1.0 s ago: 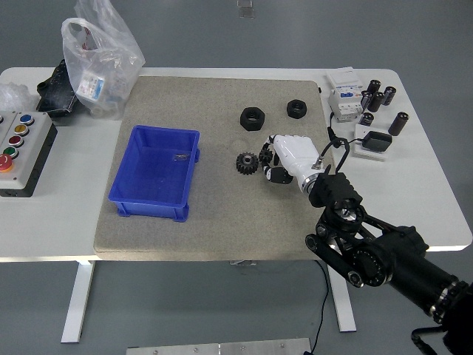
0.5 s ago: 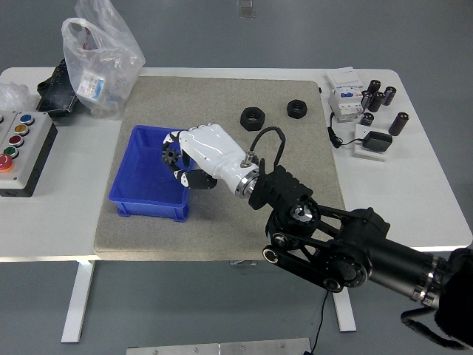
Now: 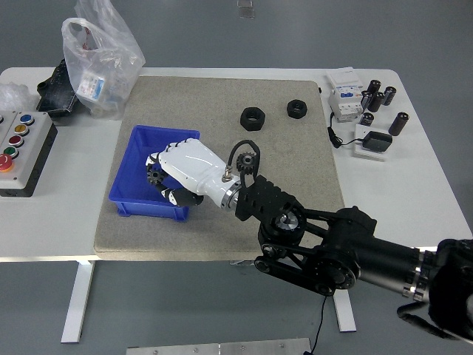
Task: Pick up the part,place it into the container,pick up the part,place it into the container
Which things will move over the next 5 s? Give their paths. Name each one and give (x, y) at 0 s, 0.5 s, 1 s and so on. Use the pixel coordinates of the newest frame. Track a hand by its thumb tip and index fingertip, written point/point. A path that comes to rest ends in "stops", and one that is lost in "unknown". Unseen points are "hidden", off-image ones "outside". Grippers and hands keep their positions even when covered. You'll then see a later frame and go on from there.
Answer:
small black gear: (155, 176) (166, 192) (163, 169) (154, 163) (154, 163) (154, 163) (154, 163) (154, 163) (154, 163) (154, 163) (152, 169)
large black gear: (247, 163) (247, 163) (247, 163) (247, 163) (247, 163) (247, 166) (231, 149) (163, 173) (154, 180) (160, 187) (132, 203)
blue plastic bin: (155, 172) (155, 172) (154, 172) (154, 172) (154, 172) (154, 172) (154, 172) (154, 172) (154, 172) (154, 172) (149, 180)
white five-fingered robot hand: (157, 184)/(149, 168) (169, 187)/(155, 161) (211, 156)/(204, 134) (243, 169)/(245, 134) (228, 174)/(246, 136) (241, 175)/(247, 154) (227, 160)/(230, 137) (161, 188)/(158, 158) (154, 196)/(148, 163) (160, 192)/(152, 156) (163, 176)/(155, 146)

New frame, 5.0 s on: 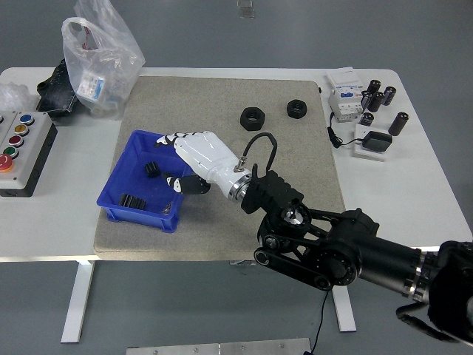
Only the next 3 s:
white five-fingered robot hand: (163, 176)/(155, 146) (220, 124)/(222, 95) (307, 121)/(317, 97) (336, 135)/(347, 114) (354, 139)/(361, 121) (354, 146)/(369, 132) (363, 145)/(380, 126)

